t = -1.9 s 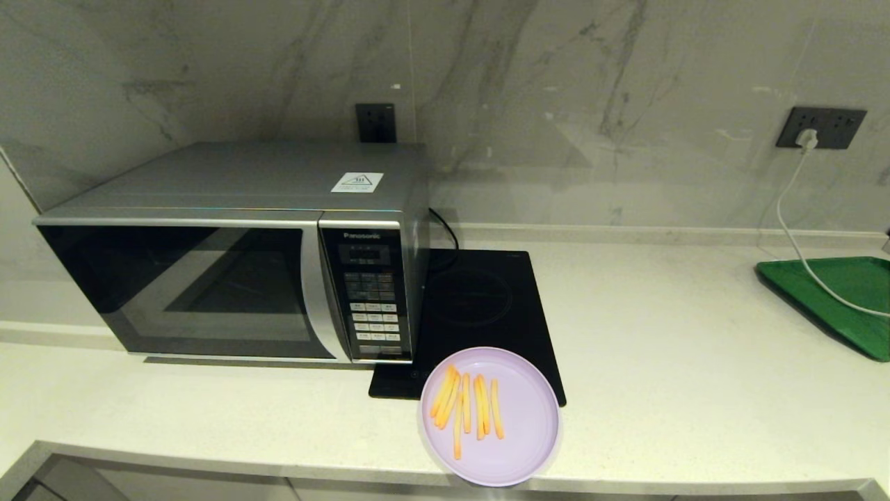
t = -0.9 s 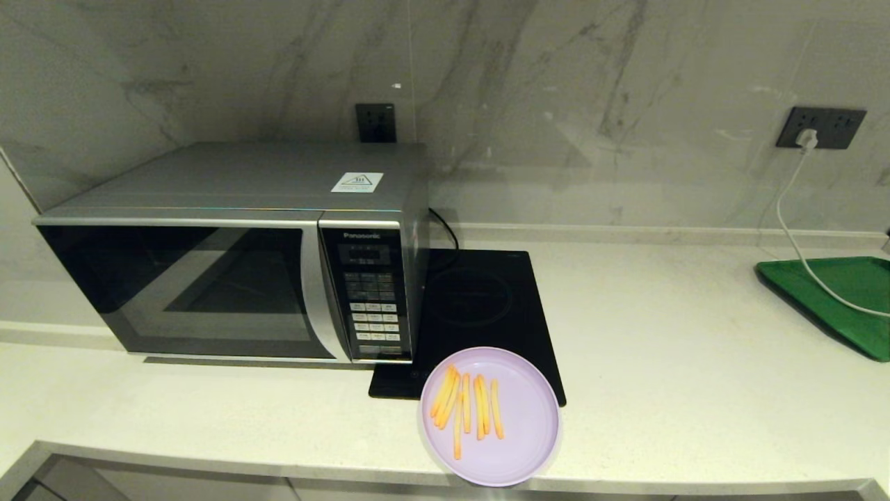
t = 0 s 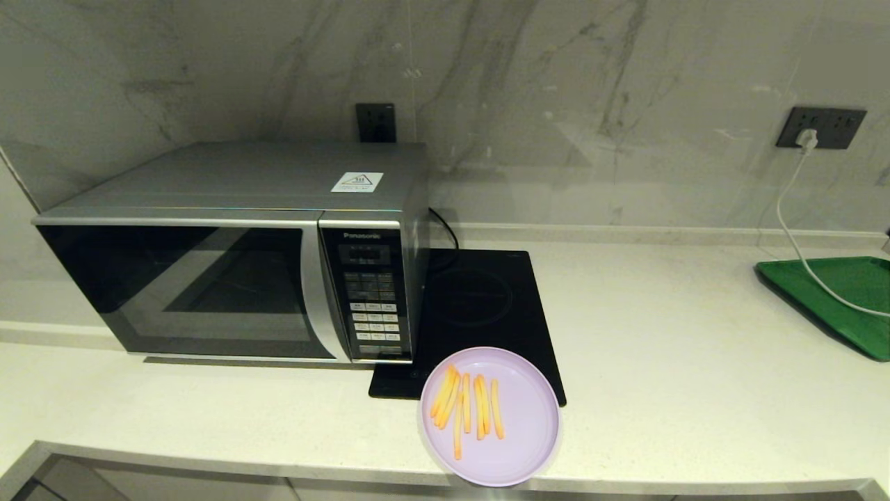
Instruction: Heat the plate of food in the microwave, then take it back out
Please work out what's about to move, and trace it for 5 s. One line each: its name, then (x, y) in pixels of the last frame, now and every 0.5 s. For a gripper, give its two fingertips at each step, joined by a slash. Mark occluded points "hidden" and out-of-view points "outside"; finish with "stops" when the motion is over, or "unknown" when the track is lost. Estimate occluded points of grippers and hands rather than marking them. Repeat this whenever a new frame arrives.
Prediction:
robot's left gripper: outside (202, 419)/outside (300, 341)/(309, 415) (287, 328)/(269, 386) (297, 314)/(293, 364) (303, 318)/(301, 364) (303, 319)/(304, 360) (294, 316)/(296, 357) (322, 319)/(324, 362) (331, 322)/(331, 363) (335, 326)/(332, 362)

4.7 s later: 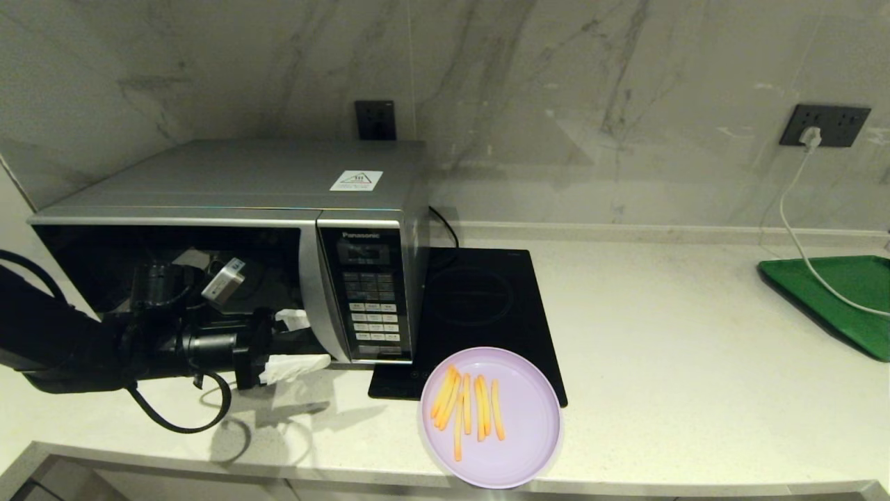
robot's left gripper: (334, 324)/(334, 364) (334, 330)/(331, 360) (322, 333)/(319, 353) (320, 334)/(318, 352) (330, 319)/(329, 351) (341, 319)/(339, 356) (340, 343)/(335, 364) (319, 362)/(326, 369) (232, 361)/(249, 378) (173, 333)/(197, 360) (212, 241)/(219, 243)

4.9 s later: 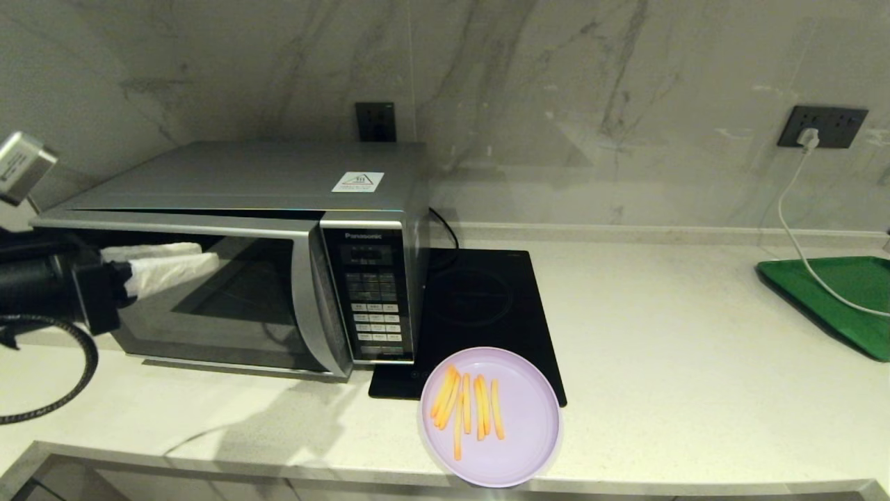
microwave door: (203, 296) (203, 296) (198, 301) (184, 311) (170, 321) (151, 336) (124, 354) (118, 358) (101, 359) (76, 362) (50, 365)
robot's left gripper: (201, 253)/(216, 260) (228, 181)/(230, 182) (283, 190)/(285, 191) (291, 207)/(293, 208) (278, 230)/(280, 230) (196, 223)/(199, 223) (107, 266)/(110, 267) (87, 243)/(90, 244) (164, 270)/(166, 271) (127, 292)/(130, 292) (67, 347)/(70, 347)

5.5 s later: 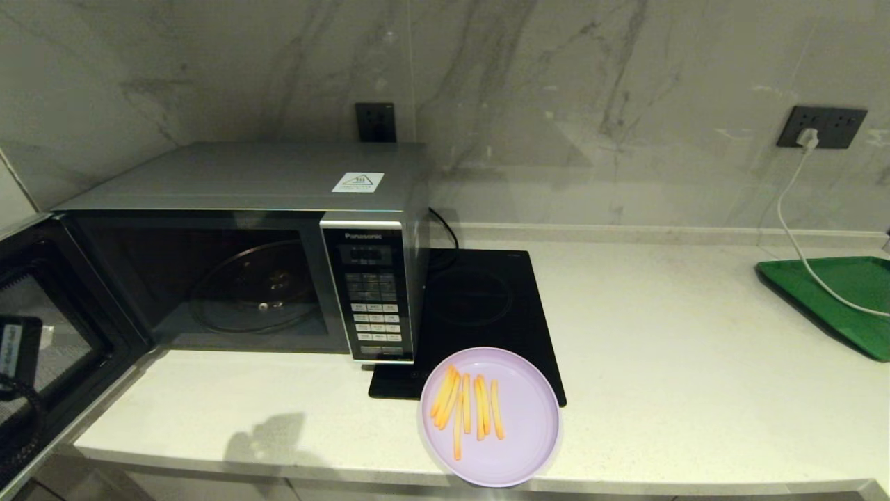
microwave door: (31, 348) (39, 355) (47, 362) (38, 354) (31, 348) stops
robot's left gripper: (21, 330)/(25, 330) outside outside outside outside (22, 366)/(25, 365) (207, 408)/(230, 402) (295, 401)/(357, 386) (335, 397)/(406, 388) (356, 389)/(426, 386) (362, 370)/(431, 373)

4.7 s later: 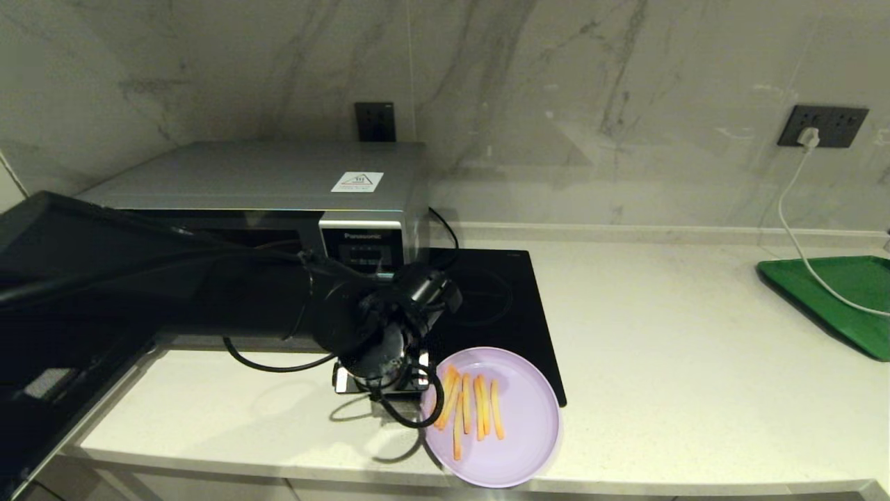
purple plate of fries: (489, 416) (489, 416) (489, 416) (489, 416) (491, 416) (493, 415) (496, 415) (505, 425) (520, 437) (502, 447) (498, 447)
robot's left gripper: (353, 376)/(422, 375) (367, 374)/(435, 378) (364, 378)/(431, 384) (365, 383)/(432, 390) (363, 385)/(430, 395) (369, 389)/(437, 398) (375, 403)/(441, 412) (376, 403)/(443, 411) (392, 416)/(461, 418) (399, 424)/(447, 425) (419, 424)/(431, 424)

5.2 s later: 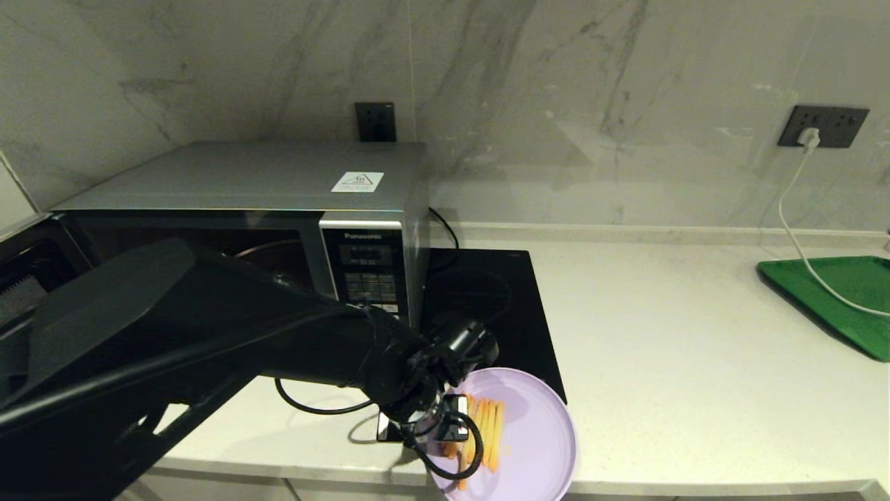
purple plate of fries: (499, 444) (503, 445) (496, 437) (480, 450) (433, 448) (353, 439) (270, 413) (230, 372) (214, 335) (233, 308) (246, 289)
robot's left gripper: (424, 426)/(433, 426) (427, 427)/(430, 426) (426, 423)/(428, 422) (406, 442)/(409, 441) (352, 446)/(355, 445) (273, 458)/(276, 456) (144, 460)/(147, 458) (118, 432)/(121, 428) (159, 382)/(160, 379) (175, 346)/(177, 343) (197, 328)/(198, 326)

